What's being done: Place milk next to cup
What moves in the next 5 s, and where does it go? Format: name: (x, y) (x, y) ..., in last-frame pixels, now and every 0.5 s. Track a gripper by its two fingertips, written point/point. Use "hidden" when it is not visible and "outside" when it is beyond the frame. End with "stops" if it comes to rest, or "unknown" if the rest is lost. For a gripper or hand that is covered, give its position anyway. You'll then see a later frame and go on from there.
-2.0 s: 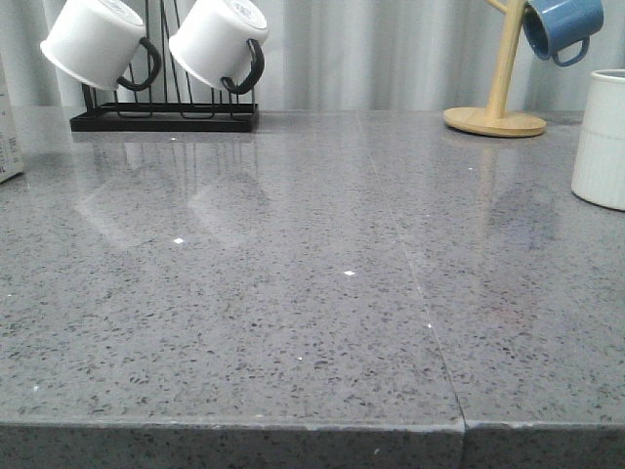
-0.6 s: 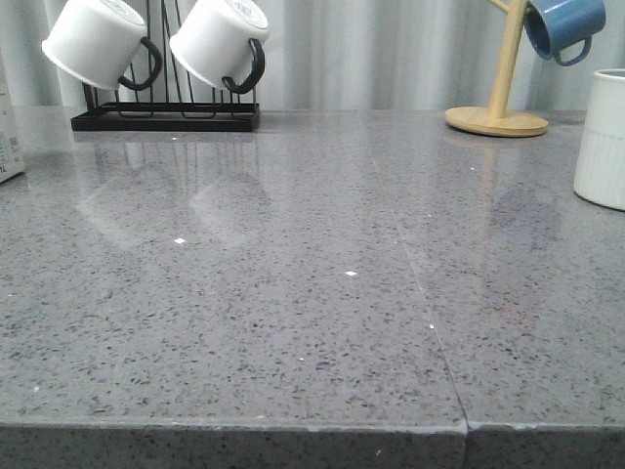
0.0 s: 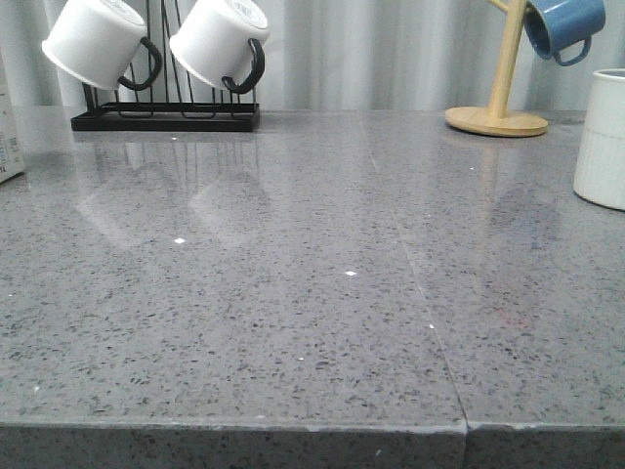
white HOME mug: (615, 139) (615, 139) (615, 139) (616, 138) (622, 135) (496, 110) (417, 120) (398, 134) stops
robot's right gripper: outside outside outside outside outside (564, 101)/(569, 100) (435, 143)/(440, 142) (426, 147)/(447, 142) (482, 113)/(507, 109) outside outside

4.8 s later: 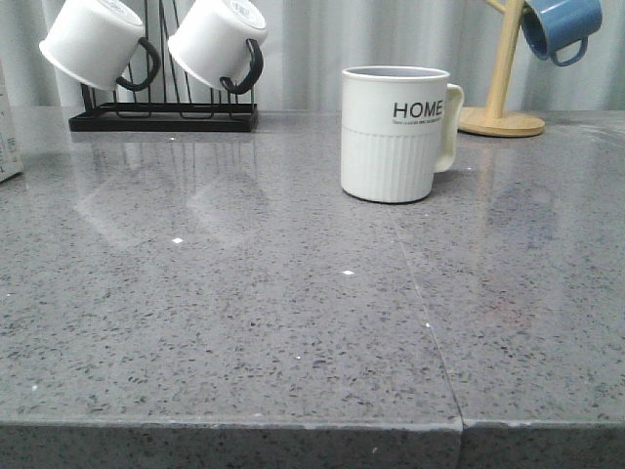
blue and white milk carton: (6, 125) (6, 125) (6, 125) (6, 125) (6, 125) (5, 124) (24, 87) (132, 73) (265, 87) (285, 91) (288, 91)
robot's left gripper: outside outside outside outside outside outside outside outside (245, 22)/(288, 18) (250, 26)/(311, 16) (229, 8)/outside

